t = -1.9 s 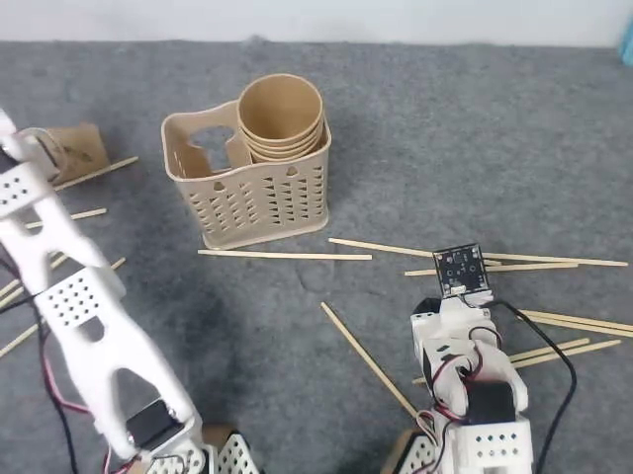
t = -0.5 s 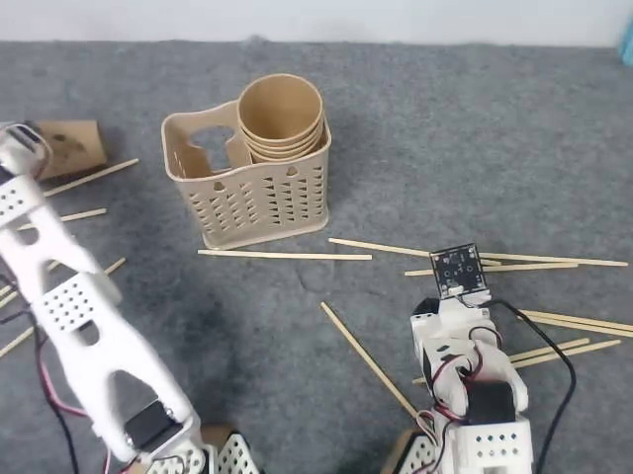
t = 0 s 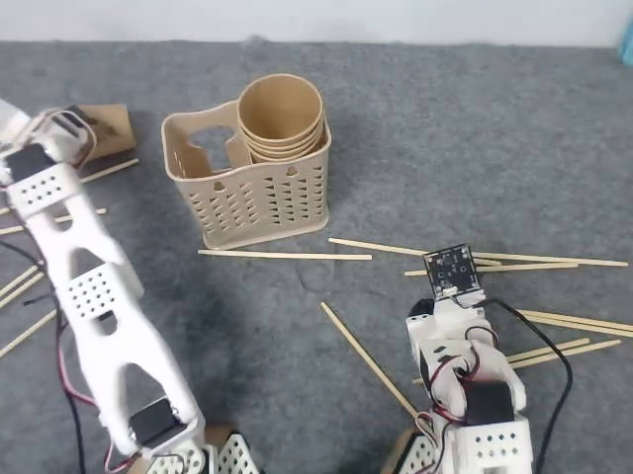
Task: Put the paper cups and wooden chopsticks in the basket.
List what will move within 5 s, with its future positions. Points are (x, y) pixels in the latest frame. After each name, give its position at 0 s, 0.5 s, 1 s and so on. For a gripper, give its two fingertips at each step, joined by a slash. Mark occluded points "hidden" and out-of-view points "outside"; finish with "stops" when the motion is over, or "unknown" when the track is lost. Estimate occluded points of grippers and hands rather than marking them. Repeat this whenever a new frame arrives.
left gripper: (61, 133)/(79, 156) (67, 135)/(83, 156) (59, 144)/(76, 165) (50, 152)/(69, 174) (42, 160)/(61, 184) (34, 155)/(54, 179) (8, 153)/(26, 179) (22, 153)/(43, 177) (47, 153)/(72, 174) (75, 150)/(103, 168) (68, 154)/(93, 169)

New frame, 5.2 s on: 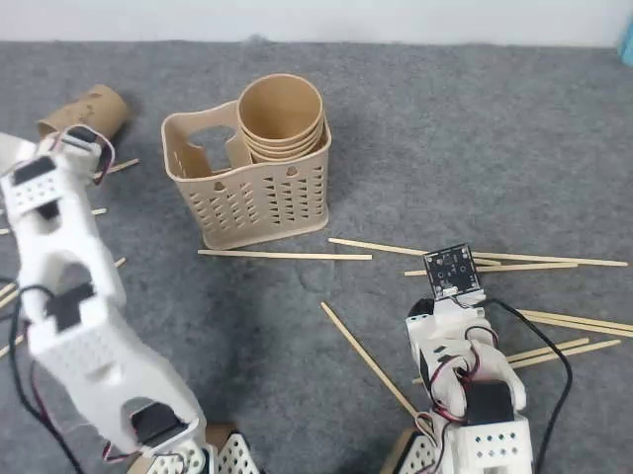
brown paper cup: (86, 124) (87, 124) (90, 118) (76, 118) (57, 119) (51, 114) (106, 85) (179, 76) (212, 79) (246, 82) (259, 87)
left gripper: (65, 156)/(89, 170) (69, 140)/(92, 152) (87, 128)/(99, 135) (75, 122)/(84, 128) (55, 118)/(63, 122) (52, 105)/(59, 109) (119, 70)/(128, 71) (197, 64)/(210, 62) (233, 70)/(247, 71) (269, 75)/(284, 79) (253, 65)/(322, 75)

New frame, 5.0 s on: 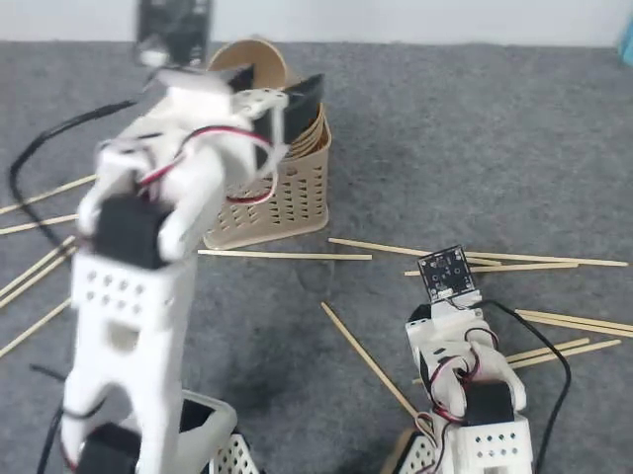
brown paper cup: (259, 87) (259, 89) (279, 109) stops
wooden chopstick: (61, 188) hidden (61, 188) (61, 188) (61, 188) (61, 188) (61, 188) (61, 188) (61, 188) (69, 209) (71, 231)
left gripper: (253, 65)/(322, 75) (161, 113)/(238, 117) (201, 170)/(213, 167) (125, 199)/(135, 196) (49, 229)/(58, 225) (3, 236)/(11, 234) (0, 209)/(8, 211) (15, 175)/(31, 177) (67, 176)/(78, 176) (79, 202)/(89, 201) (78, 226)/(88, 225)

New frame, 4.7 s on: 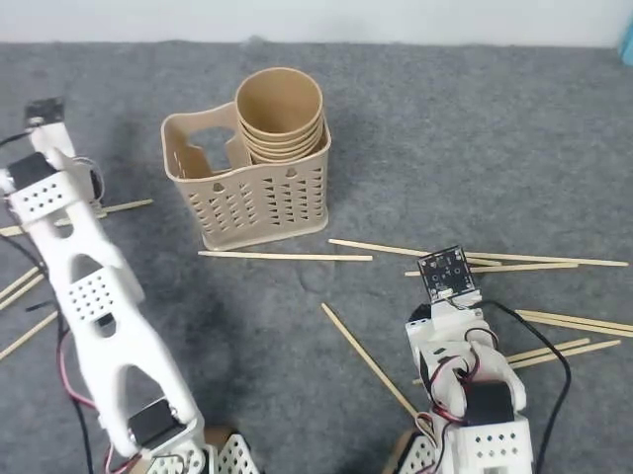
wooden chopstick: (71, 216) (70, 241) (77, 251) stops
wooden chopstick: (26, 230) (24, 244) (19, 255) stops
left gripper: (77, 210)/(87, 208) (79, 237)/(89, 236) (105, 271)/(115, 271) (91, 276)/(101, 276) (107, 298)/(117, 297) (123, 312)/(133, 310) stops
right gripper: (417, 307)/(426, 303) (417, 307)/(426, 303) (417, 307)/(426, 303) (417, 307)/(426, 303) (417, 307)/(426, 303) (463, 281)/(472, 277) (469, 263)/(480, 259) (432, 264)/(449, 250) (408, 264)/(429, 244) (402, 262)/(422, 242) (396, 258)/(413, 240)

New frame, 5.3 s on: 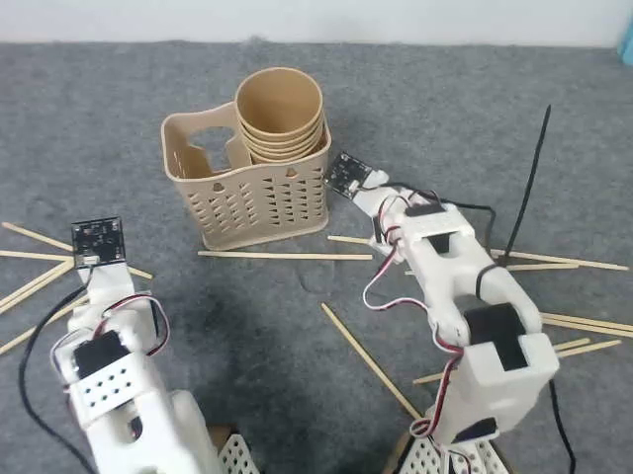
wooden chopstick: (413, 246) (413, 251) (412, 252) (415, 253) (412, 240) (322, 164) (232, 89) (198, 97) (222, 127) (235, 140) (235, 140)
wooden chopstick: (492, 269) (492, 269) (492, 269) (484, 297) (456, 410) stops
right gripper: (394, 253)/(408, 239) (384, 259)/(401, 241) (381, 260)/(394, 244) (388, 253)/(393, 245) (391, 225)/(396, 220) (306, 133)/(315, 127) (221, 40)/(234, 35) (175, 50)/(188, 45) (232, 96)/(257, 83) (388, 156)/(412, 144) (451, 244)/(474, 224)

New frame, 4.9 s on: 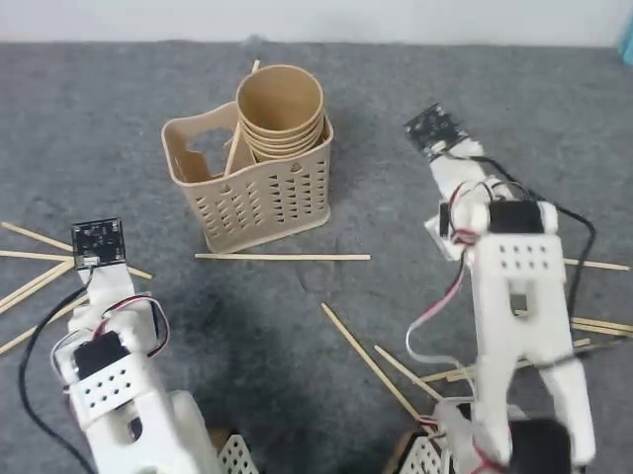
wooden chopstick: (542, 259) (544, 260) (553, 275) (529, 282) (429, 219) (280, 129) (226, 103) (229, 159) stops
left gripper: (127, 311)/(136, 309) (127, 311)/(136, 309) (127, 311)/(136, 309) (127, 311)/(136, 309) (127, 311)/(136, 309) (127, 311)/(136, 309) (127, 311)/(136, 309) (127, 311)/(136, 309) (124, 311)/(134, 309) (99, 312)/(109, 308) (44, 314)/(55, 306)
right gripper: (447, 237)/(471, 217) (466, 261)/(483, 243) (483, 247)/(489, 240) (495, 213)/(501, 208) (442, 124)/(450, 121) (324, 29)/(332, 26) (234, 18)/(244, 17) (239, 101)/(259, 92) (296, 174)/(330, 160) (395, 303)/(423, 290) (417, 331)/(443, 318)

